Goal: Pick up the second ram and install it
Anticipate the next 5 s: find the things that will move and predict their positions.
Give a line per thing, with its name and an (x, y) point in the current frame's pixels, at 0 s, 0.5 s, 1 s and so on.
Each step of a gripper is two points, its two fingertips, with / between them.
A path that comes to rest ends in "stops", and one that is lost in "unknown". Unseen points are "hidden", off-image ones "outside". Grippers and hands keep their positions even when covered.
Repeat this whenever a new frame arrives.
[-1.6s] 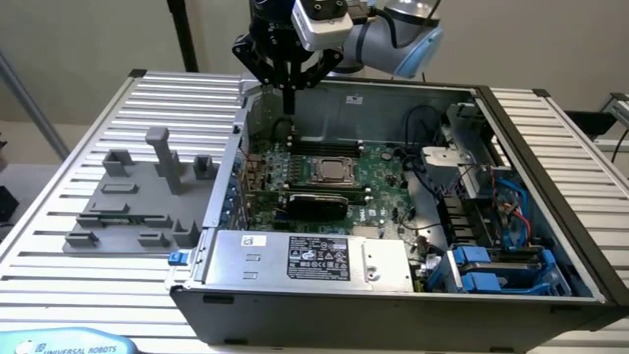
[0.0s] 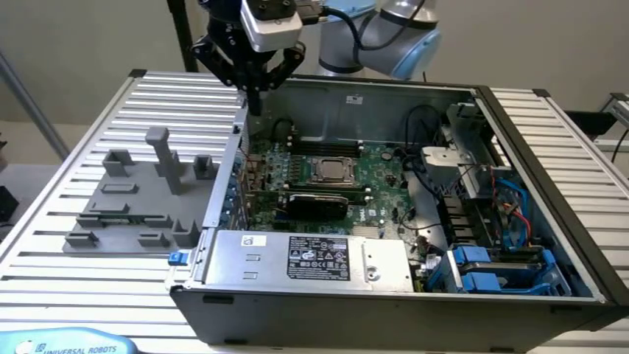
gripper: (259, 111)/(258, 111) (241, 112)/(240, 112) (223, 113)/(223, 113) (205, 115)/(205, 115) (188, 117)/(188, 117) (171, 119)/(171, 119) (154, 121)/(154, 121) (138, 123)/(138, 123) (122, 126)/(122, 126) (106, 129)/(106, 129) (92, 130)/(92, 130)

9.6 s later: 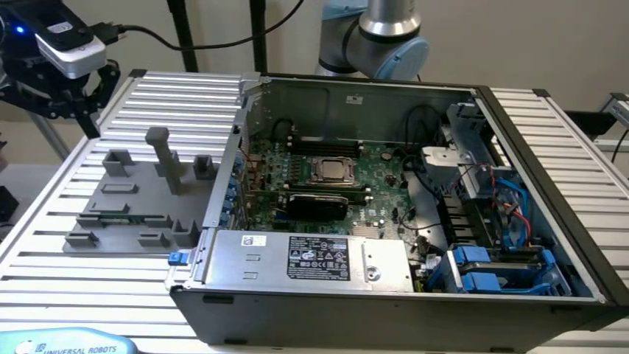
gripper: (94, 134)/(94, 134) (95, 135)/(95, 135) (96, 136)/(95, 136) (96, 137)/(96, 137) (97, 138)/(96, 139) (97, 140)/(97, 140) (98, 141)/(98, 141) (98, 143)/(98, 143) stops

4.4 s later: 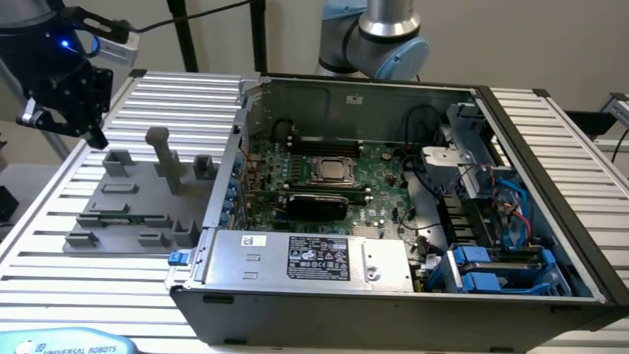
gripper: (99, 145)/(99, 145) (99, 146)/(99, 146) (98, 147)/(98, 148) (95, 151)/(94, 151) (93, 154)/(93, 155) (93, 159)/(93, 160) (94, 166)/(94, 166) (96, 171)/(96, 171) (99, 173)/(97, 178) (105, 173)/(96, 187) (108, 175)/(99, 192)

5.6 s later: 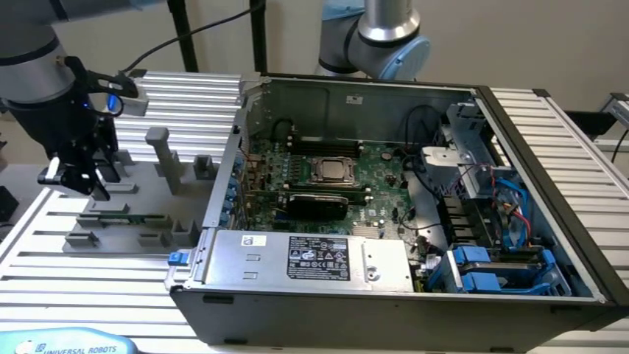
gripper: (112, 181)/(102, 198) (114, 187)/(105, 204) (118, 191)/(109, 208) (121, 195)/(113, 213) (123, 199)/(115, 216) (125, 203)/(117, 220) (127, 206)/(120, 223) (130, 208)/(122, 225) (130, 208)/(122, 225) (129, 211)/(123, 223) (129, 214)/(125, 222)

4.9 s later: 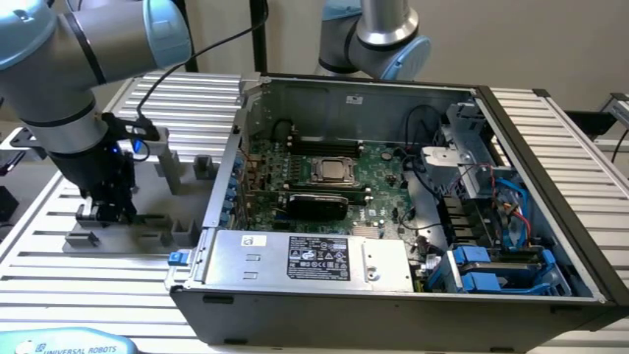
green RAM stick: (122, 219) (122, 219) (122, 218) (122, 217) (121, 216) (120, 215) (119, 214) (116, 208) (111, 198) (107, 189) (102, 180)
gripper: (129, 213)/(125, 222) (128, 214)/(125, 222) (128, 216)/(126, 220) (127, 217)/(126, 219) (127, 217)/(126, 219) (127, 217)/(126, 218) (125, 214)/(124, 216) (122, 209)/(121, 210) (117, 200)/(116, 202) (112, 190)/(111, 192) (106, 180)/(105, 182)

